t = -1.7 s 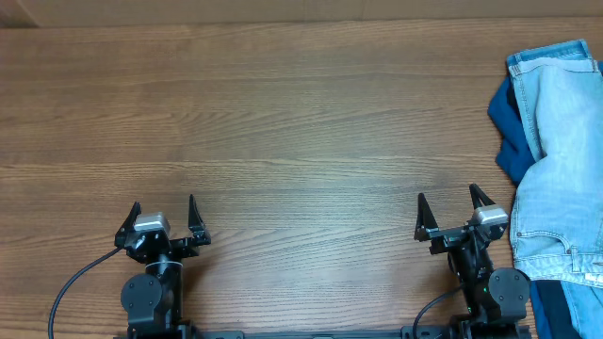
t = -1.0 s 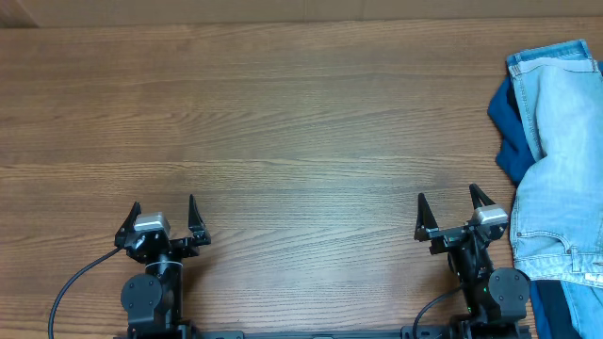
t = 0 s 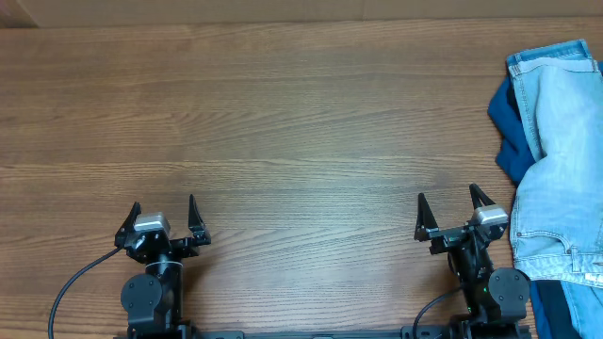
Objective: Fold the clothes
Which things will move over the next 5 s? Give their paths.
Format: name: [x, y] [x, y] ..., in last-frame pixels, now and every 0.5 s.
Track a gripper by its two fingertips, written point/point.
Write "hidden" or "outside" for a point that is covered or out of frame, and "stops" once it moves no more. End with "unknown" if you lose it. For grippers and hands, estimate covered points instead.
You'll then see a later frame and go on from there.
light blue denim shorts: [568, 171] [568, 171] [568, 171] [568, 171] [568, 171] [568, 171] [568, 171] [568, 171] [568, 163] [559, 146] [491, 125]
robot's right gripper: [422, 195]/[471, 186] [416, 198]/[463, 186] [484, 148]/[533, 158] [544, 131]/[582, 169] [560, 185]/[578, 221] [569, 236]/[572, 270] [543, 250]/[547, 285] [536, 241]/[542, 270] [539, 250]/[540, 252] [584, 166]/[584, 168] [411, 74]/[412, 74]

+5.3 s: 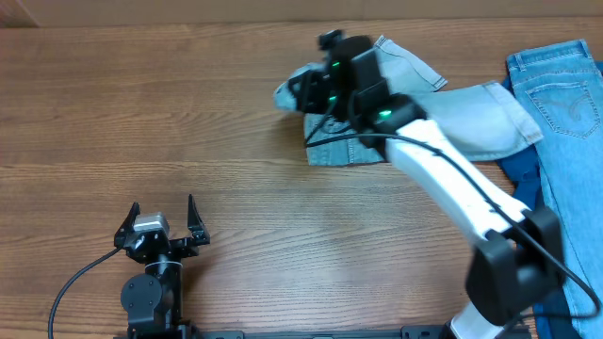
light blue denim shorts: [409, 113] [345, 113] [330, 113] [330, 113] [330, 113] [330, 113] [330, 113] [330, 114] [328, 118] [321, 136] [313, 156]
robot's left gripper: [139, 206]/[190, 197] [139, 206]/[190, 197] [139, 206]/[190, 197] [150, 190]/[203, 193] [276, 133]/[319, 151] [295, 148]/[295, 149] [291, 156]/[291, 156] [289, 176]/[289, 176] [288, 144]/[288, 144] [276, 191]/[276, 191] [257, 236]/[257, 236]
robot's right gripper: [291, 86]/[293, 86] [219, 101]/[258, 89] [378, 73]/[417, 85] [422, 84]/[462, 95] [427, 86]/[469, 98] [429, 87]/[472, 99] [428, 91]/[470, 103] [427, 97]/[469, 109] [427, 97]/[469, 109] [429, 99]/[471, 111] [433, 139]/[440, 141]

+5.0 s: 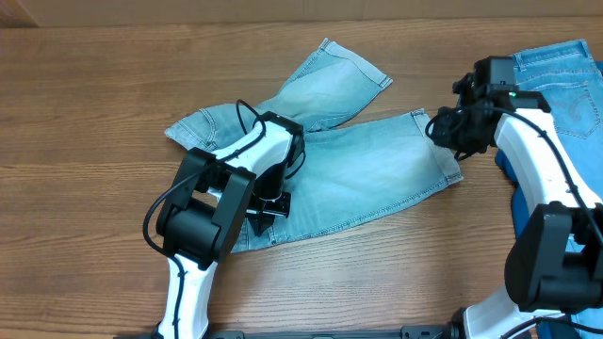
light blue denim shorts: [313, 156] [308, 163] [306, 166] [306, 165] [306, 165] [290, 155] [290, 153] [291, 153] [293, 153] [298, 153] [318, 160]
robot's left gripper: [257, 236]/[257, 236] [254, 249]/[255, 249] [265, 197]/[267, 197] [223, 156]/[224, 156] [221, 159]/[221, 159] [205, 131]/[205, 131] [213, 130]/[213, 130] [215, 132]/[216, 132] [215, 132]/[217, 132] [219, 133]/[221, 132] [241, 135]/[241, 135]
robot's right gripper: [433, 139]/[440, 141] [424, 190]/[424, 190] [423, 168]/[423, 168] [362, 82]/[362, 82] [368, 82]/[368, 82] [353, 58]/[353, 58] [349, 81]/[349, 81] [348, 63]/[348, 63] [361, 87]/[361, 87] [382, 92]/[382, 92] [413, 115]/[413, 115]

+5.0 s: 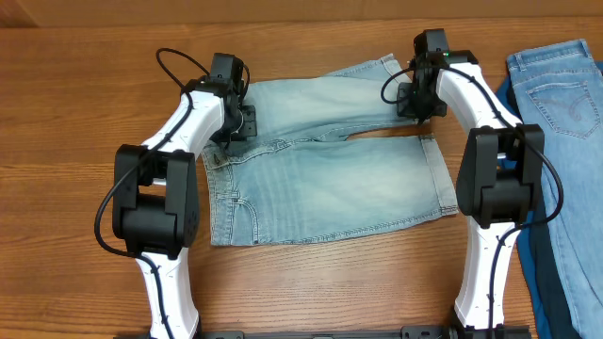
robot's left gripper: [241, 135]/[241, 135] [240, 113]/[240, 113] [236, 120]/[236, 120] [234, 126]/[234, 126] [233, 126]/[233, 126] [228, 108]/[229, 108] [211, 99]/[214, 99] [190, 77]/[197, 76] [223, 133]/[236, 133] [219, 221]/[256, 222] [222, 234]/[255, 241]
robot's right gripper: [413, 115]/[413, 115] [421, 87]/[421, 88] [391, 71]/[391, 71] [388, 71]/[388, 71] [412, 54]/[412, 54] [401, 97]/[401, 97] [407, 91]/[407, 91] [422, 62]/[454, 68] [453, 77]/[496, 94] [448, 169]/[488, 196] [423, 200]/[454, 234]

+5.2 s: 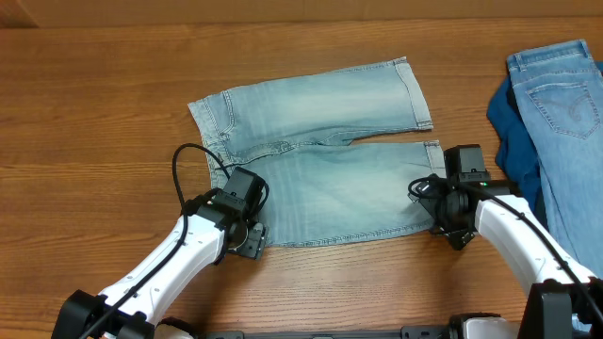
light blue denim shorts: [320, 157] [320, 157] [320, 157] [320, 157] [319, 154] [316, 144] [315, 129] [315, 115] [317, 114] [315, 114] [311, 113]
robot's left gripper: [223, 237]/[255, 245] [227, 239]/[254, 248] [236, 241]/[259, 252] [236, 241]/[259, 252] [245, 235]/[249, 237] [249, 216]/[250, 217] [251, 180]/[251, 181] [230, 127]/[230, 127] [223, 115]/[224, 115] [227, 111]/[228, 112] [186, 85]/[217, 98]
robot's right gripper: [419, 198]/[449, 233] [423, 188]/[444, 227] [414, 193]/[430, 228] [421, 214]/[424, 219] [422, 216]/[423, 218] [434, 204]/[434, 204] [446, 158]/[446, 158] [421, 100]/[421, 100] [412, 77]/[413, 77] [408, 69]/[408, 69] [391, 48]/[412, 59]

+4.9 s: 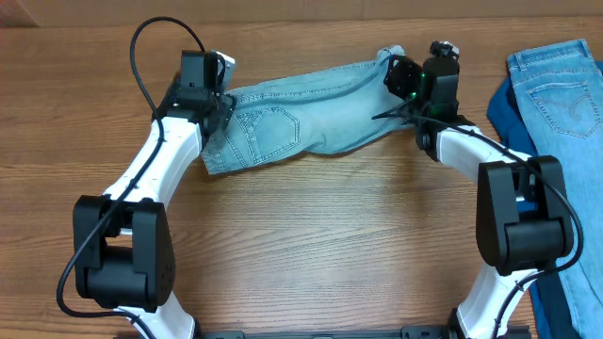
light blue denim shorts: [311, 113] [311, 113] [311, 113] [314, 119] [317, 129] [318, 136] stops
robot's left gripper: [186, 91]/[219, 104] [231, 107]/[232, 108] [239, 135]/[239, 135] [225, 131]/[225, 131] [224, 121]/[224, 121] [221, 107]/[221, 107] [238, 139]/[238, 139] [239, 135]/[239, 135] [239, 130]/[240, 130] [263, 93]/[264, 93] [277, 98]/[277, 98]
robot's right gripper: [393, 60]/[412, 71] [403, 68]/[403, 68] [388, 108]/[388, 108] [390, 124]/[390, 124] [398, 170]/[398, 170] [396, 132]/[397, 132] [356, 119]/[356, 119] [353, 124]/[353, 124] [369, 95]/[369, 95] [382, 98]/[382, 98] [379, 96]/[379, 96]

